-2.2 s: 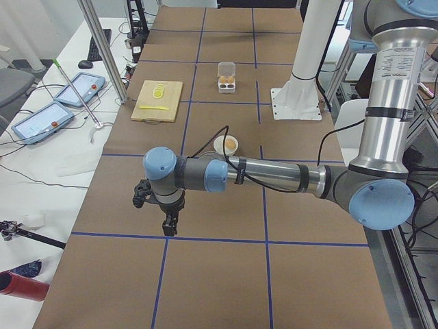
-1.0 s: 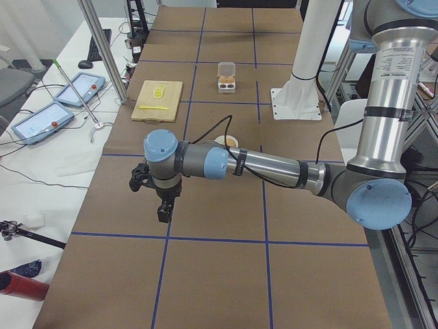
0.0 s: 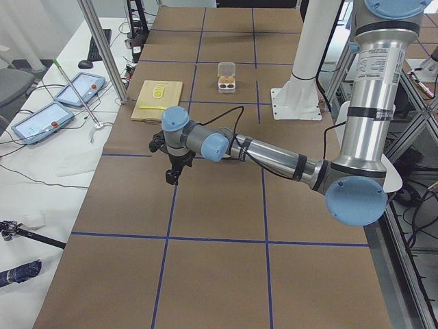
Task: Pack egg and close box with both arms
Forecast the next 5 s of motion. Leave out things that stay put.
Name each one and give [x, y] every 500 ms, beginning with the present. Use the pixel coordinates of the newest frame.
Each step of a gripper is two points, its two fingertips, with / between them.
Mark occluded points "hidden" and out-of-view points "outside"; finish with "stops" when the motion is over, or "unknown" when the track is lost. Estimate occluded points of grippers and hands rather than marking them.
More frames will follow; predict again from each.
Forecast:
robot's left gripper: [175, 185]/[188, 168] [192, 159]/[206, 146] [204, 148]/[217, 137] [211, 147]/[222, 138] [216, 147]/[226, 139] [220, 147]/[229, 138] [220, 148]/[229, 139] [221, 148]/[230, 140] [222, 148]/[231, 140] stops

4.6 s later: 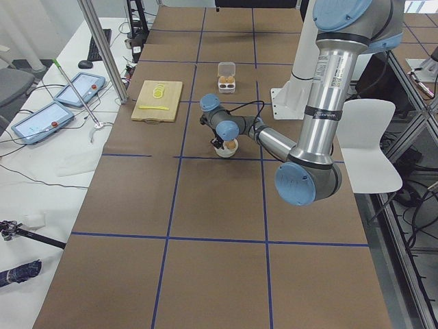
brown egg: [230, 144] [230, 144] [230, 144] [230, 145] [227, 144] [220, 138] hidden hidden hidden hidden hidden
robot's left gripper: [223, 149]/[232, 140] [225, 149]/[233, 141] [225, 149]/[233, 141] [224, 149]/[232, 142] [225, 149]/[232, 143] [217, 141]/[223, 135] [207, 115]/[213, 109] [218, 95]/[222, 88] [223, 86]/[227, 80] stops

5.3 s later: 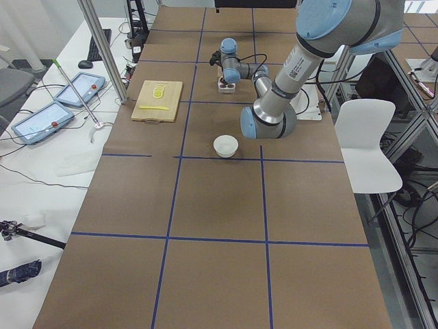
robot's left gripper: [226, 84]/[230, 79] [228, 85]/[233, 79] [227, 85]/[234, 76] [218, 90]/[225, 79] [197, 99]/[205, 88] [185, 110]/[195, 99] [183, 116]/[193, 105] [183, 117]/[193, 106] [174, 134]/[186, 124] [161, 168]/[177, 155] [150, 198]/[168, 183]
robot's right gripper: [217, 12]/[216, 7] [217, 12]/[216, 7] [217, 12]/[216, 7] [215, 17]/[214, 12] [211, 37]/[212, 34] [215, 57]/[215, 57] [218, 69]/[218, 69] [218, 72]/[218, 72] [209, 56]/[209, 56] [207, 33]/[207, 30] [210, 11]/[209, 5]

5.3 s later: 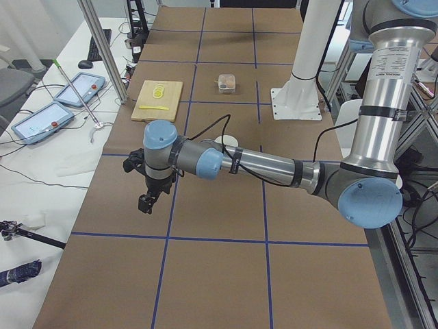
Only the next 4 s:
robot's left gripper: [150, 212]/[166, 194] [160, 218]/[174, 197] [163, 219]/[175, 197] [166, 219]/[176, 197] [170, 224]/[179, 201] stops

